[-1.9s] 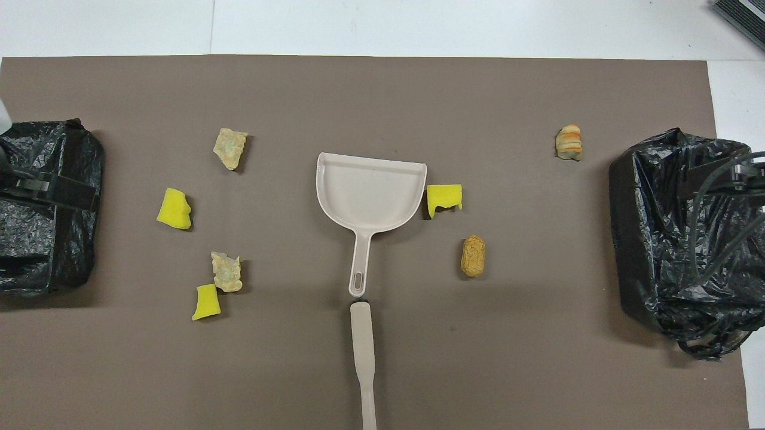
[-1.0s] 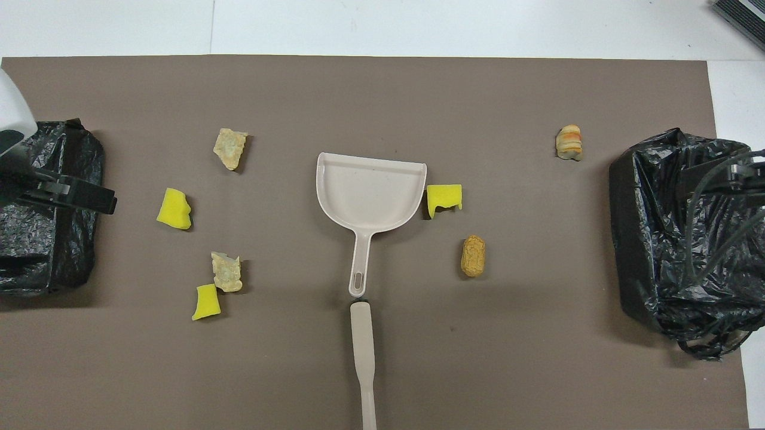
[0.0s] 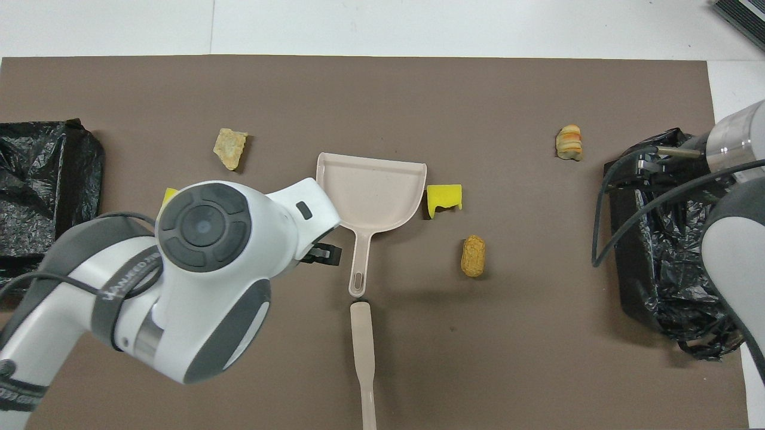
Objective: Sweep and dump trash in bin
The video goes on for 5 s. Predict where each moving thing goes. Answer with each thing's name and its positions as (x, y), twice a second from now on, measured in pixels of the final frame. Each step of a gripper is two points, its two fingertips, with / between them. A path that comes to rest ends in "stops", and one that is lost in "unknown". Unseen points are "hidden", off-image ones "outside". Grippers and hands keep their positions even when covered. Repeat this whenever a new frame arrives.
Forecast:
beige hand brush: (365, 370) (365, 370) (365, 370) (365, 370) (363, 370) (352, 372) (287, 337) (201, 252) (187, 148) (186, 118) (187, 139)
tan food scrap: (229, 148) (229, 148) (229, 148) (229, 148) (229, 148) (229, 148) (229, 148) (229, 148) (229, 148) (229, 148) (231, 168)
robot's left gripper: (323, 252)/(270, 241) (358, 305)/(309, 297) (376, 378)/(328, 372) (389, 413)/(343, 409) (379, 415)/(356, 414) (355, 420)/(342, 418) (277, 391)/(263, 387) (177, 294)/(165, 288) (158, 181)/(147, 172) (143, 127)/(136, 115) (144, 142)/(141, 130)
robot's right gripper: (670, 195)/(608, 185) (621, 199)/(562, 188) (575, 204)/(521, 190) (524, 199)/(474, 185) (511, 204)/(461, 191) (507, 208)/(457, 195) (466, 225)/(418, 210) (425, 241)/(379, 230) (390, 256)/(346, 248) (379, 255)/(350, 250) (372, 253)/(357, 251)

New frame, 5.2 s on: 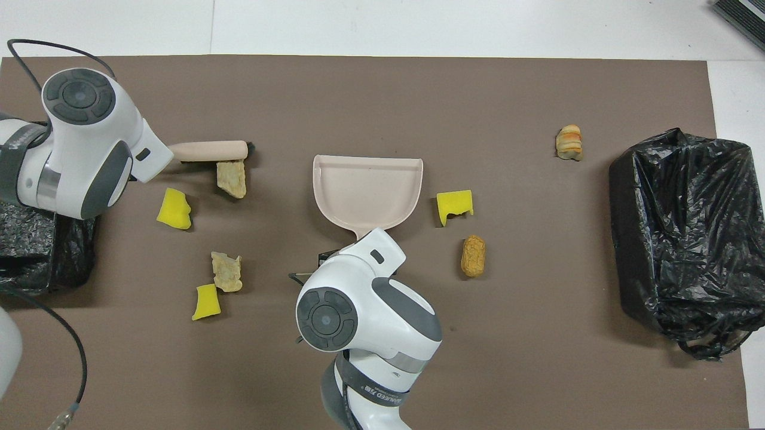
beige dustpan: (367, 205) (365, 206) (365, 207) (365, 207) (367, 207) (381, 193) (398, 176) (396, 200) (396, 229) (392, 243) (387, 245)
beige hand brush: (188, 152) (172, 193) (150, 214) (116, 237) (104, 272) (126, 289) (151, 305) (159, 343) (189, 351) (211, 317) (233, 303)
yellow sponge chunk: (174, 209) (170, 222) (163, 244) (161, 248) (161, 248) (178, 252) (200, 256) (200, 256) (200, 256) (210, 250) (248, 236)
small yellow sponge wedge: (207, 302) (206, 307) (205, 316) (204, 318) (204, 318) (204, 318) (204, 318) (204, 318) (212, 315) (238, 305) (262, 299)
tan food scrap: (232, 178) (222, 226) (217, 249) (216, 253) (216, 253) (221, 253) (227, 252) (227, 252) (227, 252) (238, 249) (275, 240)
jagged tan food scrap: (226, 272) (226, 277) (226, 286) (226, 288) (226, 288) (229, 288) (232, 289) (232, 289) (236, 288) (255, 284) (283, 282)
robot's left gripper: (136, 156)/(135, 144) (111, 223)/(112, 209) (96, 243)/(90, 230) (76, 272)/(64, 264) (96, 310)/(81, 309) (150, 320)/(136, 319) (150, 343)/(134, 343) (177, 384)/(161, 391) (215, 375)/(203, 384) (238, 339)/(225, 346) (242, 336)/(229, 339)
robot's right gripper: (372, 252)/(357, 251) (374, 251)/(357, 251) (378, 257)/(359, 257) (380, 262)/(360, 262) (376, 261)/(361, 261) (399, 233)/(383, 236) (446, 215)/(433, 224) (455, 219)/(446, 232) (458, 224)/(456, 240) (453, 222)/(456, 238) (446, 220)/(449, 237)

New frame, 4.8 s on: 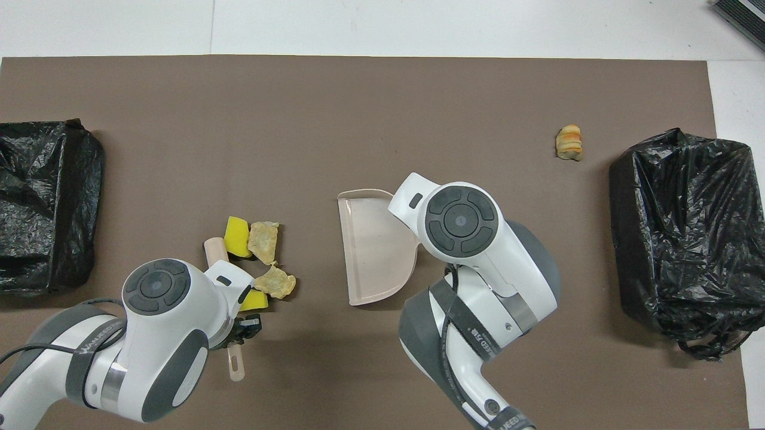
beige dustpan: (387, 245) (386, 245) (379, 246) (370, 241) (366, 239) (366, 239) (366, 239) (375, 233) stops
beige hand brush: (224, 303) (248, 302) (303, 301) (350, 295) (329, 285) (284, 300) (297, 283) (335, 287) (339, 293) (338, 288) (318, 263)
yellow sponge chunk: (237, 237) (267, 234) (325, 234) (360, 229) (347, 220) (311, 223) (316, 221) (342, 213) (337, 218) (333, 223) (332, 225)
small yellow sponge wedge: (252, 299) (278, 299) (325, 313) (322, 276) hidden (317, 265) (320, 265) (354, 265) (358, 265) hidden (345, 259)
tan food scrap: (263, 241) (294, 239) (352, 239) (380, 236) (368, 233) (366, 232) (368, 232) (378, 221) (380, 218) stops
jagged tan food scrap: (274, 282) (297, 283) (341, 286) (371, 270) (364, 267) (351, 275) (351, 275) (375, 261) (379, 257) stops
robot's left gripper: (240, 336)/(227, 340) (256, 337)/(242, 339) (311, 337)/(299, 337) (368, 335)/(355, 336) (344, 324)/(330, 326) (298, 337)/(284, 339) (310, 315)/(298, 318) (350, 326)/(337, 327) (352, 329)/(338, 330) (352, 334)/(338, 336) (334, 301)/(320, 302)
robot's right gripper: (446, 220)/(449, 237) (446, 221)/(449, 237) (440, 224)/(443, 240) (434, 229)/(436, 245) (430, 228)/(431, 244) (430, 228)/(431, 244) (430, 228)/(431, 244) (439, 224)/(439, 239) stops

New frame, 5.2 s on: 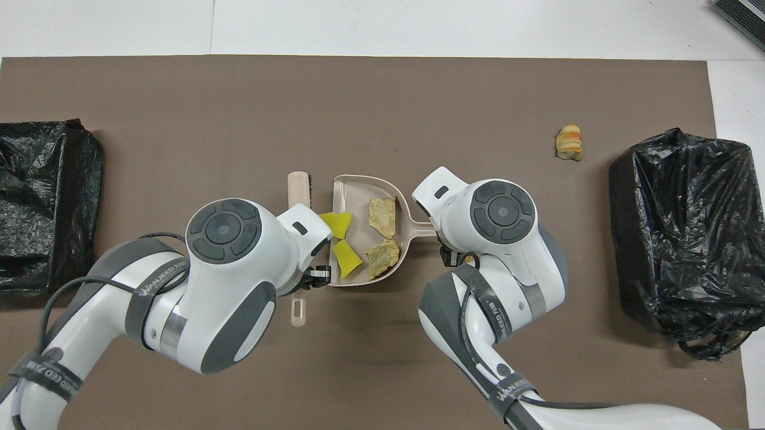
beige dustpan: (379, 229) (377, 235) (377, 235) (378, 235) (379, 235) (378, 234) (395, 221) (472, 202) (578, 201) (688, 227) (756, 243)
beige hand brush: (299, 242) (304, 252) (321, 265) (325, 264) (318, 265) (281, 256) (261, 248) (253, 244) (254, 246) (256, 247) (262, 251)
yellow sponge chunk: (333, 225) (342, 229) (348, 226) (344, 223) (345, 222) (340, 222) (356, 208) (434, 185) (542, 183) (657, 212) (725, 229)
small yellow sponge wedge: (345, 259) (349, 267) hidden hidden hidden (345, 257) (362, 247) (437, 226) (542, 224) (652, 250) (719, 264)
tan food scrap: (382, 216) (381, 220) (384, 221) (389, 221) (391, 221) (389, 218) (407, 205) (483, 186) (589, 186) (703, 213) (764, 229)
jagged tan food scrap: (381, 258) (382, 262) (383, 262) (385, 262) (385, 261) (384, 258) (403, 249) (478, 232) (583, 232) (694, 261) (757, 278)
robot's left gripper: (305, 280)/(291, 280) (298, 287)/(285, 286) (343, 310)/(330, 309) (337, 303)/(323, 303) (328, 303)/(314, 304) (293, 299)/(278, 301) (269, 289)/(254, 291) stops
robot's right gripper: (444, 221)/(444, 236) (444, 221)/(445, 236) (444, 221)/(445, 237) (444, 221)/(445, 237) (446, 222)/(447, 237) (447, 216)/(448, 232) (466, 203)/(468, 220) (547, 185)/(548, 203) (670, 182)/(671, 200) outside outside

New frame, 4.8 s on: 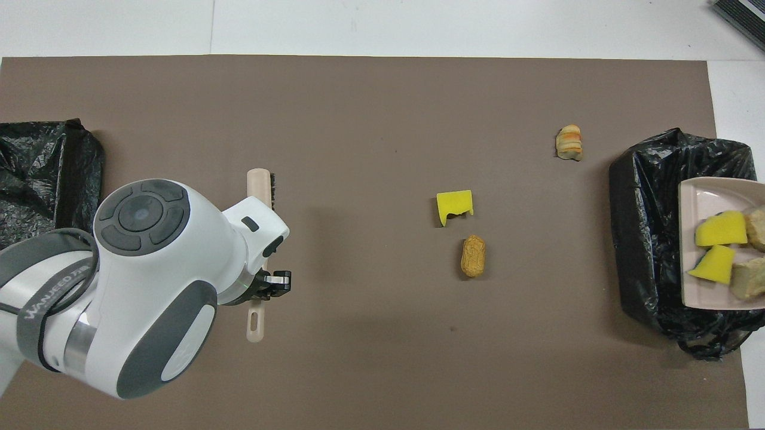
beige dustpan: (751, 242) (764, 245) (764, 248) (764, 256) (759, 239) (701, 215) (623, 195) (536, 184) (450, 194) (384, 207) (352, 223)
beige hand brush: (258, 247) (268, 258) (338, 339) (375, 387) (376, 399) (377, 404) (377, 404) (377, 404) (377, 404) (377, 404) hidden
yellow sponge chunk: (721, 229) (731, 229) (690, 214) (687, 214) hidden hidden (700, 214) hidden (700, 214) stops
small yellow sponge wedge: (714, 265) (729, 262) (687, 254) (682, 255) hidden hidden (702, 256) hidden (702, 256) stops
tan food scrap: (764, 227) (764, 233) (717, 226) (709, 232) hidden hidden (723, 232) hidden (723, 232) stops
jagged tan food scrap: (752, 278) (764, 277) (711, 272) (686, 284) (683, 287) (683, 287) (683, 287) hidden hidden (683, 287) (683, 287)
robot's left gripper: (266, 291)/(251, 292) (275, 302)/(260, 302) (352, 391)/(337, 392) outside outside outside (371, 376)/(323, 375) (295, 299)/(240, 294) (208, 244)/(149, 233) (150, 205)/(85, 194) (135, 203)/(69, 189)
robot's right gripper: outside outside outside outside outside outside (730, 213)/(722, 232) (613, 230)/(598, 242) (487, 252)/(470, 259) (402, 267)/(385, 269) (365, 285)/(350, 287)

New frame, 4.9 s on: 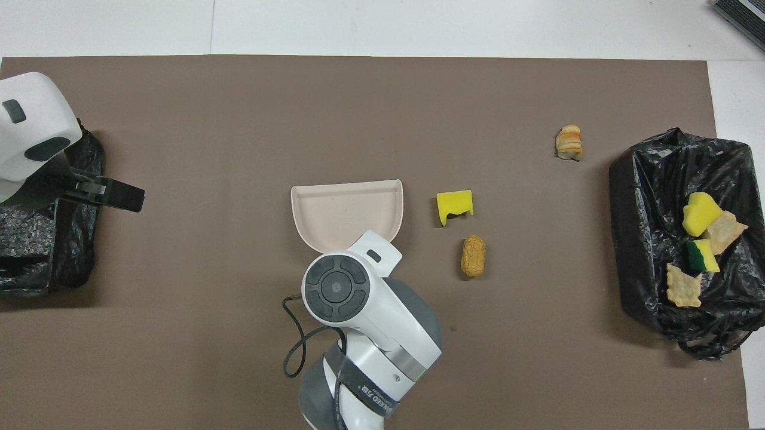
beige hand brush: hidden hidden hidden hidden (377, 404) (377, 404) (377, 404) (379, 403) (391, 389) (439, 322) (513, 249)
robot's left gripper: (136, 201)/(70, 187) (124, 201)/(57, 187) (126, 201)/(58, 187) (128, 201)/(61, 187) (121, 206)/(52, 196) (108, 203)/(38, 197) (108, 203)/(38, 198) (113, 203)/(43, 198) (113, 203)/(43, 197) (116, 203)/(45, 197) (219, 231)/(156, 220)
robot's right gripper: (365, 287)/(349, 289) (371, 278)/(355, 279) (370, 270)/(351, 270) (394, 287)/(347, 288) (409, 366)/(360, 367) (410, 417)/(362, 417) outside outside outside (450, 353)/(436, 353) (525, 275)/(511, 277)

